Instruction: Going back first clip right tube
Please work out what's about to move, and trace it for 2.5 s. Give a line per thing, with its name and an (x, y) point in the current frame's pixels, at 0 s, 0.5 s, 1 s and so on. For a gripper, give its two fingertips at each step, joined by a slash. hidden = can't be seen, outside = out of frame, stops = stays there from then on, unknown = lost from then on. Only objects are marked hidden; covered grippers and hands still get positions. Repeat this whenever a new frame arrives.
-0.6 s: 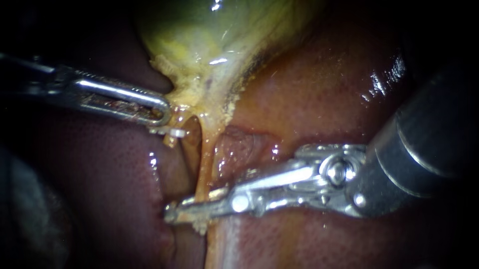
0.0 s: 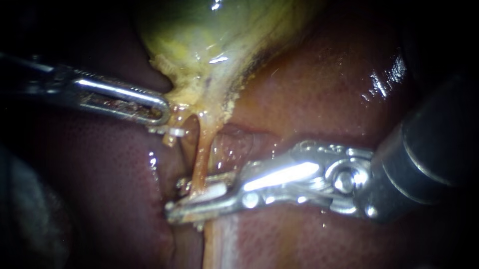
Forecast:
white surgical clip: (207, 196) (223, 189) (238, 182) (247, 179) (228, 191) (224, 194)
thin tan tissue tube: (201, 187) (216, 185) (231, 184) (239, 184) (223, 189) (220, 191)
right gripper: (167, 217)/(178, 184) (187, 212)/(197, 173) (207, 206)/(215, 163) (229, 200)/(235, 152) (257, 193)/(259, 141) (278, 183)/(277, 128)

